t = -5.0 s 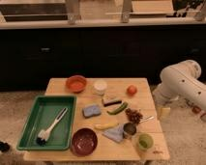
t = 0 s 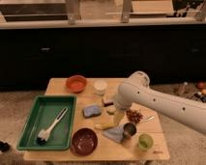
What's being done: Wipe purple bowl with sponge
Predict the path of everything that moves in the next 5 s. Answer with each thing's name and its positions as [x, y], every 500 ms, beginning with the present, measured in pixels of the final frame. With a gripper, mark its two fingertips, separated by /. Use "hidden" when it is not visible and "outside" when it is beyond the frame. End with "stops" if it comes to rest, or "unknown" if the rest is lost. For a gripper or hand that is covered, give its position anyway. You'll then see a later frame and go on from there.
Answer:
robot's right gripper: [116, 123]/[113, 100] [111, 122]/[109, 100] [108, 121]/[106, 100] [105, 120]/[103, 99] [103, 119]/[100, 99] [101, 120]/[98, 101] [99, 121]/[96, 102] [97, 121]/[93, 102] [97, 120]/[91, 102] [96, 120]/[90, 103] [95, 120]/[89, 103]

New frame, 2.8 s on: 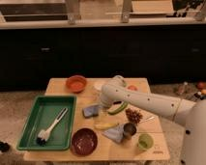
robot's right gripper: [99, 121]/[97, 102] [98, 121]/[94, 102] [97, 120]/[91, 101] [96, 120]/[90, 103] [95, 120]/[90, 103] [94, 120]/[88, 104] [92, 116]/[90, 109] [92, 113]/[91, 112] [94, 110]/[93, 109] [96, 107]/[95, 106] [95, 106]/[95, 105]

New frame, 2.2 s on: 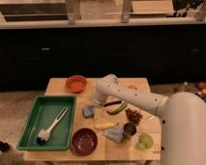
robot's right gripper: [95, 120]/[89, 103] [93, 118]/[89, 106] [91, 114]/[91, 111] [93, 112]/[92, 110] [94, 109]/[94, 108] [96, 107]/[95, 106] [96, 107]/[95, 105] [95, 108]/[95, 107] [95, 110]/[95, 109] [95, 110]/[94, 108] [94, 112]/[94, 110]

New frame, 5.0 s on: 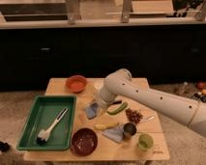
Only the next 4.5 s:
blue sponge: [92, 110] [91, 113] [90, 116] [89, 118] [88, 121] [86, 124] [85, 127] [84, 129] [83, 132] [82, 135]
robot's right gripper: [94, 112]/[94, 110] [94, 118]/[93, 117] [91, 124]/[90, 122] [89, 128]/[88, 127] [89, 129]/[88, 128] [88, 132]/[87, 131] [87, 133]/[86, 131] [87, 133]/[87, 131] [87, 133]/[86, 132] [85, 135]/[84, 134]

